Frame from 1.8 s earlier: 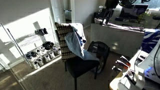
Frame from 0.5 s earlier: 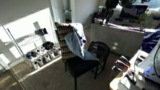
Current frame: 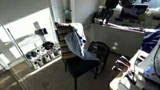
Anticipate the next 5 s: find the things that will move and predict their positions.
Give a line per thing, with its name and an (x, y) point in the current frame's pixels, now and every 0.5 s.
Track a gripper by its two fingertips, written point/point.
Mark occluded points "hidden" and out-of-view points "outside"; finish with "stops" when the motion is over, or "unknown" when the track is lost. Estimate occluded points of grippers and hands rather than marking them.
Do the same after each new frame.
gripper: (106, 24)/(101, 25) (103, 24)/(98, 25) (93, 26)/(88, 28) (84, 25)/(78, 27) (78, 26)/(69, 28) (77, 21)/(68, 22) (78, 20)/(69, 21) (78, 20)/(69, 21) (80, 23)/(73, 24) (80, 27)/(73, 28) (80, 28)/(74, 29)

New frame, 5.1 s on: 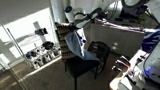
blue jeans: (78, 42) (78, 43) (78, 43) (78, 43) (78, 41) (78, 37) (77, 32) (80, 29) (86, 29) (88, 30) (88, 30)
gripper: (80, 28)/(74, 30) (78, 31)/(72, 32) (79, 31)/(75, 32) (78, 30)/(76, 30) (78, 28)/(77, 28) (79, 22)/(77, 22) (79, 13)/(77, 13) (87, 10)/(85, 10) (96, 11)/(94, 11) (99, 14)/(97, 14) (99, 14)/(97, 14)

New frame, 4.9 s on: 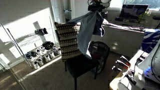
blue jeans: (88, 30) (88, 30) (92, 26) (96, 23) (103, 20) (105, 21) (102, 22) (103, 22) (106, 22) (104, 32) (102, 46)
gripper: (99, 14)/(97, 14) (98, 15)/(96, 15) (102, 11)/(100, 10) (108, 7)/(106, 6) outside outside outside (112, 0)/outside outside outside outside

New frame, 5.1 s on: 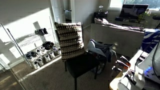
gripper: outside outside (117, 4)/(111, 3) (117, 4)/(111, 3) (117, 4)/(111, 3) (117, 4)/(111, 3) (117, 4)/(111, 3) (117, 4)/(111, 3) (117, 4)/(111, 3) (117, 4)/(111, 3) (116, 6)/(111, 5)

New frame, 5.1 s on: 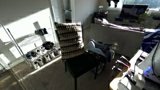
gripper: (116, 7)/(110, 6) (112, 15)/(108, 14) (110, 21)/(106, 19) (109, 23)/(106, 21) (107, 26)/(104, 24) (108, 27)/(105, 26) (107, 35)/(105, 34) (106, 42)/(105, 41) (106, 45)/(105, 44) (106, 45)/(105, 44) (106, 48)/(105, 47)

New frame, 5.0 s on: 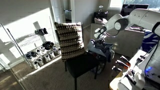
blue jeans: (102, 50) (103, 50) (104, 50) (104, 50) (104, 49) (104, 48) (102, 48) (100, 48) (99, 46) (101, 43) (101, 42)
gripper: (106, 48)/(105, 47) (109, 52)/(108, 50) (109, 50)/(108, 49) (109, 45)/(109, 45) (110, 43)/(109, 43) (109, 40)/(109, 40) (104, 37)/(104, 37) (99, 34)/(99, 34) (101, 33)/(101, 32) (105, 27)/(105, 27) (104, 27)/(104, 27)

